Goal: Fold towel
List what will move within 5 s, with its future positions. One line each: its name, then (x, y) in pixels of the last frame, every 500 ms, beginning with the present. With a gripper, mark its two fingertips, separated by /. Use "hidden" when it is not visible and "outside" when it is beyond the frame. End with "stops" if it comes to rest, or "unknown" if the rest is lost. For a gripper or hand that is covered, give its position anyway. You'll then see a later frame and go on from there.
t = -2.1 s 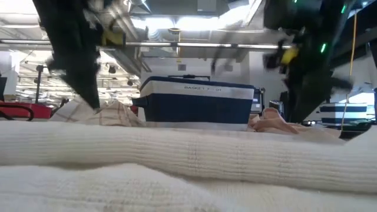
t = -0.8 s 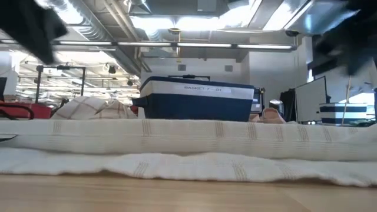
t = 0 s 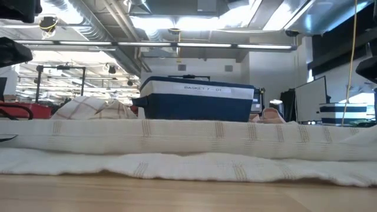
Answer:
white towel with tan stripes: (191, 148) (191, 148) (191, 141) (191, 133) (190, 133) (188, 134) (188, 114) (186, 111) (187, 125) (188, 141) (189, 148)
robot's left gripper: outside outside outside outside outside outside outside outside outside (19, 141)/(5, 146) (62, 131)/(59, 136)
robot's right gripper: outside outside outside outside outside outside outside outside outside outside (325, 148)/(314, 141)

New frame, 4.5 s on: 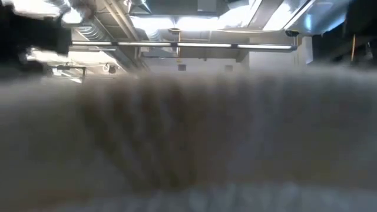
white towel with tan stripes: (188, 141) (189, 148) (189, 154) (190, 158) (190, 158) (190, 158) (190, 158) (190, 158) (189, 157) (191, 134) (193, 112)
robot's left gripper: (19, 141)/(5, 146) (62, 131)/(59, 136) (52, 91)/(44, 91) (7, 84)/outside outside outside outside outside outside (8, 35)/(8, 35) outside
robot's right gripper: outside (325, 148)/(314, 141) (367, 74)/(341, 82) outside/(374, 111) outside outside outside outside outside outside outside

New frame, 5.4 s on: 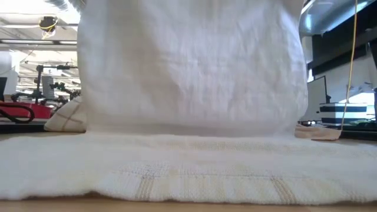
white towel with tan stripes: (191, 112) (190, 108) (190, 104) (189, 104) (188, 105) (188, 124) (188, 148) (188, 163) (188, 164) (188, 167) (188, 168)
robot's left gripper: outside outside outside outside outside outside outside outside (15, 155)/outside (23, 105)/outside (44, 148)/(30, 152)
robot's right gripper: outside outside outside outside outside outside outside outside outside outside (350, 155)/(323, 150)

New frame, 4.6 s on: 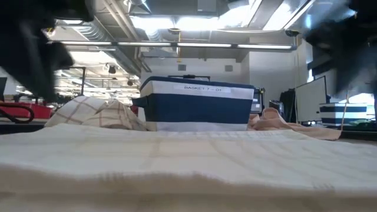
robot's left gripper: (58, 102)/(43, 93) (36, 151)/(22, 155) (45, 124)/(27, 122) (64, 122)/(51, 121) (52, 114)/(36, 109) (110, 97)/(102, 91) outside outside outside outside outside
robot's right gripper: (359, 94)/(326, 93) (363, 163)/(334, 157) (340, 103)/(313, 107) (335, 103)/(307, 106) (356, 87)/(319, 90) (329, 84)/(301, 87) outside outside outside outside outside

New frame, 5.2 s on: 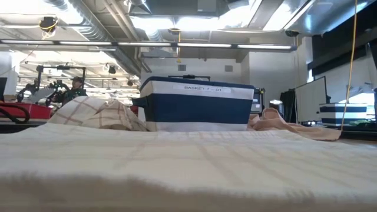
white towel with tan stripes: (188, 168) (185, 145) (182, 121) (180, 118) (176, 129) (168, 123) (163, 129) (160, 133) (160, 134) (162, 135) (169, 140)
robot's left gripper: outside outside outside (10, 75)/(10, 75) (27, 127)/(27, 127) (57, 104)/(57, 104) (61, 123)/(61, 124) (63, 109)/(63, 117) (58, 80)/(59, 88) (77, 129)/(75, 135) outside
robot's right gripper: outside outside outside (315, 106)/(315, 106) (303, 127)/(303, 127) (280, 114)/(280, 114) (270, 126)/(270, 126) (270, 122)/(269, 116) (273, 116)/(270, 110) (263, 134)/(258, 131) (285, 132)/(274, 135)

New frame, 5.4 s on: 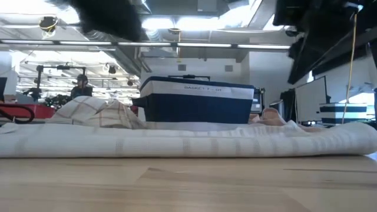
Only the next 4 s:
white towel with tan stripes: (176, 141) (176, 141) (176, 141) (176, 141) (176, 141) (175, 138) (172, 127) (170, 125) (166, 123)
robot's left gripper: (151, 40)/(154, 30) (208, 124)/(214, 125) (208, 129)/(214, 130) (208, 129)/(214, 131) (227, 110)/(234, 109) (231, 137)/(237, 138) (231, 136)/(237, 137) (197, 97)/(201, 94) (179, 151)/(183, 153)
robot's right gripper: (298, 73)/(291, 84) (319, 121)/(325, 135) (311, 138)/(322, 154) (299, 145)/(306, 156) (295, 145)/(296, 147) (284, 126)/(284, 127) (239, 76)/(239, 77) (234, 80)/(234, 80) (216, 69)/(216, 70)

